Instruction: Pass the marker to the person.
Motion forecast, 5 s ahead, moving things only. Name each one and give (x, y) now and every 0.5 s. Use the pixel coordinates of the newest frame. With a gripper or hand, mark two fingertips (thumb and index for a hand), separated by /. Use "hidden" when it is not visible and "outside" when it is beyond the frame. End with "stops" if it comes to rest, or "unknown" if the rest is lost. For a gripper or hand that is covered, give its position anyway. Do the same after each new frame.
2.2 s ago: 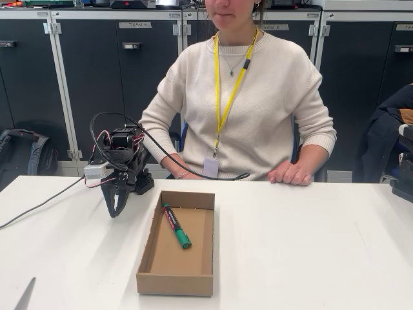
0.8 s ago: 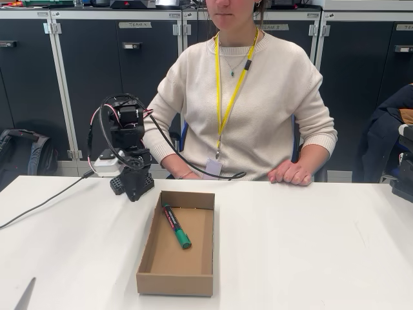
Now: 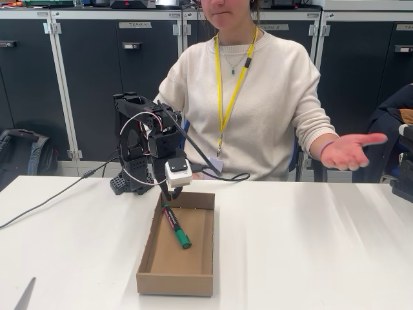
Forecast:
green-capped marker: (177, 227) (177, 227) (177, 227) (177, 227) (177, 227) (178, 228) (207, 202) (243, 169) (276, 142) (297, 137) (304, 141)
hand on the right: (387, 138)/(366, 164) (372, 140)/(347, 168) (358, 142)/(327, 171) (351, 149)/(317, 179) (350, 151)/(315, 181) (351, 152)/(316, 179) (351, 149)/(316, 176) (351, 146)/(315, 173) (350, 144)/(314, 171) (348, 149)/(311, 175) (348, 156)/(311, 182)
gripper: (171, 202)/(174, 201) (161, 219)/(167, 218) (168, 214)/(175, 212) (169, 215)/(177, 213) (168, 219)/(177, 217) (169, 222)/(174, 220) (184, 211)/(189, 210) (224, 175)/(230, 173) (273, 158)/(276, 154) (296, 146)/(299, 142) (298, 157)/(301, 153)

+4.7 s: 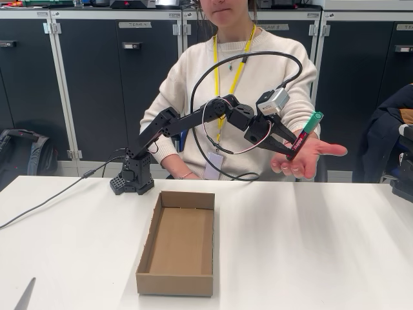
green-capped marker: (305, 136) (303, 145) (301, 153) (299, 162) (303, 166) (310, 168) (309, 160) (304, 133) (299, 148) (295, 163) (293, 166)
hand on the right: (347, 151)/(310, 177) (348, 159)/(312, 186) (346, 160)/(309, 183) (343, 162)/(307, 179) (343, 163)/(309, 178) (345, 163)/(314, 180) (334, 155)/(310, 170) (289, 126)/(293, 135) (284, 146)/(290, 152) (279, 166)/(288, 170) (278, 170)/(287, 173)
gripper: (297, 154)/(300, 150) (295, 164)/(298, 159) (285, 170)/(289, 166) (286, 172)/(291, 167) (289, 169)/(297, 160) (273, 138)/(279, 131) (196, 156)/(203, 152) (181, 172)/(189, 168) (180, 174)/(189, 169) (180, 178)/(189, 174) (180, 179)/(189, 175)

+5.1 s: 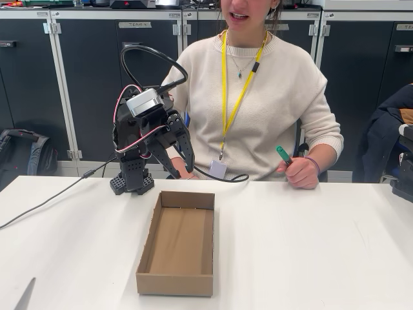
green-capped marker: (293, 167) (252, 141) (286, 165) (281, 165) (245, 91) (237, 69) (278, 137) (297, 170) (299, 167) (296, 170) (295, 170)
hand on the left: outside outside outside outside outside outside outside (211, 178)/(212, 184) (217, 174)/(223, 180) outside outside
hand on the right: (277, 170)/(286, 173) (238, 135)/(241, 143) (271, 171)/(277, 174) (266, 168)/(271, 174) (226, 87)/(233, 95) (218, 65)/(225, 73) (261, 138)/(269, 143) (283, 173)/(290, 178) (285, 171)/(292, 175) (283, 173)/(290, 177) (282, 175)/(290, 178)
gripper: (180, 179)/(189, 175) (180, 180)/(189, 175) (180, 181)/(189, 177) (180, 181)/(189, 177) (180, 182)/(188, 177) (180, 181)/(188, 177) (180, 183)/(188, 178) (180, 183)/(188, 179) (180, 185)/(188, 181) (177, 186)/(185, 182) (172, 190)/(180, 186)

